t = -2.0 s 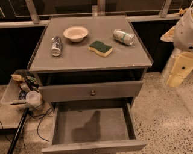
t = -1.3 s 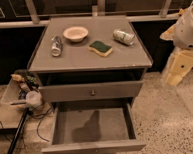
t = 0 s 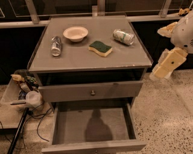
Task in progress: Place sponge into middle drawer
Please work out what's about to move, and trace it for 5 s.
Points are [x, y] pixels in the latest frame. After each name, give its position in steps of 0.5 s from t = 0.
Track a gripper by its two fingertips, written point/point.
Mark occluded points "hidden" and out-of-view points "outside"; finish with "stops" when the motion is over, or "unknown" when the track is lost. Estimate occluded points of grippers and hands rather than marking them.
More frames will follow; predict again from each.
robot gripper: [153, 78]/[158, 31] [142, 74]/[149, 29] [131, 68]/[141, 29] [121, 63]/[133, 27] [111, 60]/[122, 26] [107, 58]/[118, 27] [102, 57]/[114, 27] [98, 56]/[112, 29] [96, 56]/[111, 31] [95, 57]/[111, 34] [96, 58]/[110, 36]

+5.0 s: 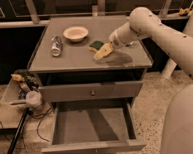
green and yellow sponge: [100, 49] [100, 49] [100, 48] [100, 48] [101, 46] [103, 47] [108, 51] [115, 63] [115, 76] [112, 86] [109, 95]
robot gripper: [96, 58]/[110, 36] [97, 56]/[108, 40] [99, 53]/[106, 44] [99, 52]/[106, 43] [100, 51]/[106, 42] [102, 52]/[109, 42] [107, 57]/[115, 45] [113, 71]/[122, 57] [114, 83]/[121, 70] [111, 93]/[118, 81] [108, 101]/[115, 90]

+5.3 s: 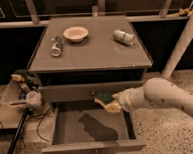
green and yellow sponge: [106, 101] [103, 113] [102, 115] [102, 114] [102, 114] [102, 114] [102, 116] [100, 120] [99, 122] [98, 122] [97, 123]
robot gripper: [106, 107]/[112, 96] [102, 119]/[108, 108] [100, 122]/[107, 111] [100, 121]/[106, 110] [100, 120]/[106, 110] [100, 120]/[106, 110] [100, 122]/[106, 112] [99, 125]/[104, 116] [98, 128]/[103, 119] [98, 128]/[103, 119] [97, 130]/[102, 119]

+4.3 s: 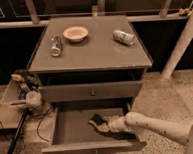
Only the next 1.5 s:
robot gripper: [98, 128]/[103, 119] [97, 129]/[102, 119] [96, 133]/[105, 117] [95, 136]/[108, 115]

